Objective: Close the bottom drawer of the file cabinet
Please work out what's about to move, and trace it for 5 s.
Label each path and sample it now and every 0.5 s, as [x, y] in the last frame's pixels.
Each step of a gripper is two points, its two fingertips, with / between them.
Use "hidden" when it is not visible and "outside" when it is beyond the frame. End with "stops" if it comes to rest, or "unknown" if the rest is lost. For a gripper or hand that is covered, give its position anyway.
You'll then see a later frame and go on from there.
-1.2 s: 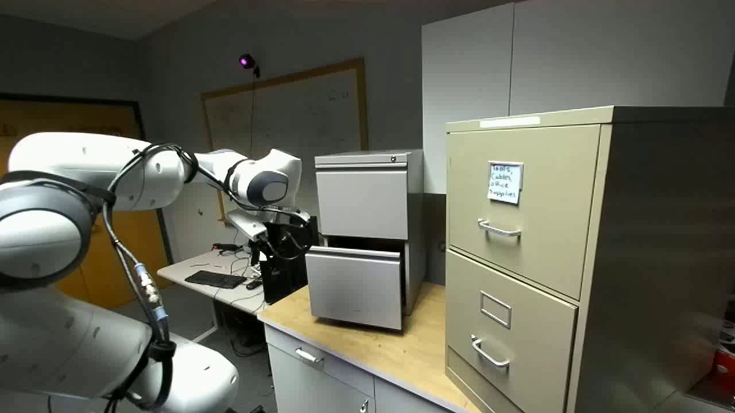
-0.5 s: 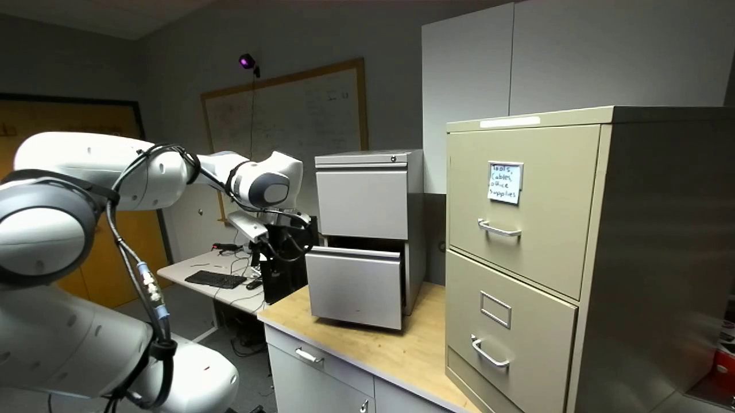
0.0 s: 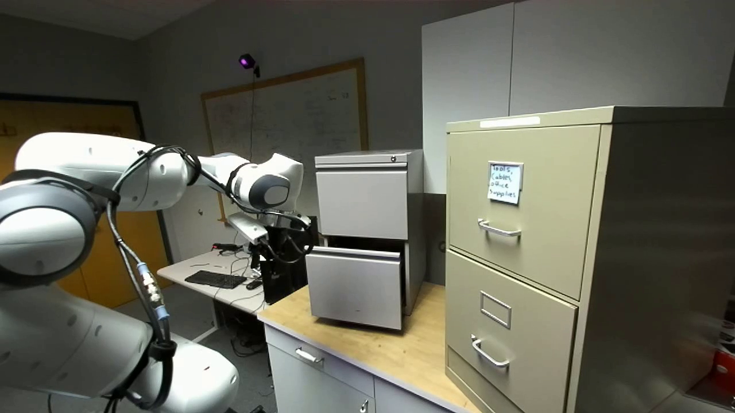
gripper: [271, 284]/[256, 269] [272, 284]/[257, 269] [278, 283]/[262, 268] [302, 264]/[287, 248] [326, 256]/[312, 244] [351, 259]/[345, 254] [364, 265]/[364, 265] [372, 258]/[372, 258] [374, 256]/[374, 256] [377, 251]/[377, 251] [388, 232]/[387, 232]

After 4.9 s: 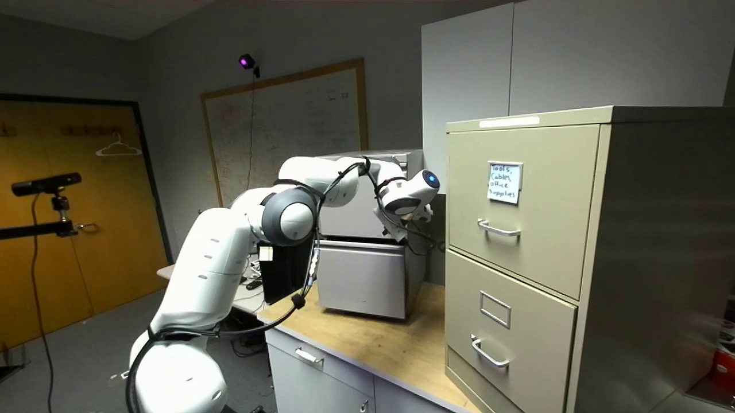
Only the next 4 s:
gripper: [384, 234]/[384, 234] [396, 232]/[396, 232] [397, 239]/[397, 239] [383, 271]/[383, 271] [370, 277]/[370, 277] [355, 277]/[355, 277] [360, 271]/[360, 271] [364, 255]/[364, 255] [365, 253]/[365, 252]

